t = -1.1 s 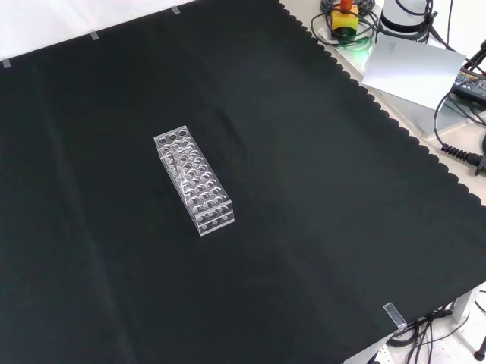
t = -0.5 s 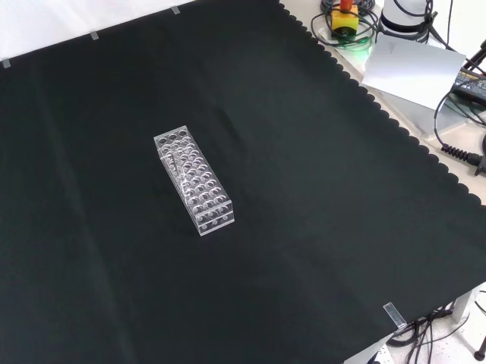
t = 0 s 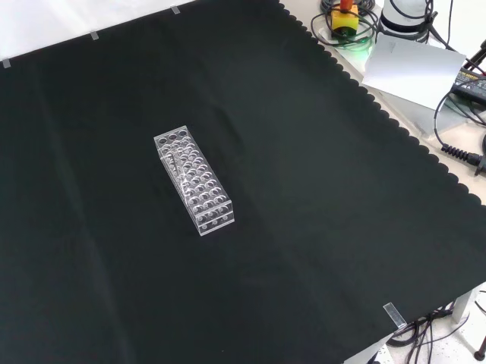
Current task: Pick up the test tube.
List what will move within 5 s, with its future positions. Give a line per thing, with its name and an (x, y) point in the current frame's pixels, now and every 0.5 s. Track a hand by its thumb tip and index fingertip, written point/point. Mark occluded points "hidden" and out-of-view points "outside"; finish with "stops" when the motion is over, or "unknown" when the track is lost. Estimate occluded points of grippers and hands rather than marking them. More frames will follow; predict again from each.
five-fingered robot hand: outside outside (235, 39)/(166, 31) (228, 77)/(162, 78) (219, 108)/(159, 114) (210, 128)/(153, 136) (203, 143)/(153, 152) (199, 150)/(158, 160) (196, 156)/(164, 164) (194, 161)/(169, 165) (189, 162)/(172, 166)

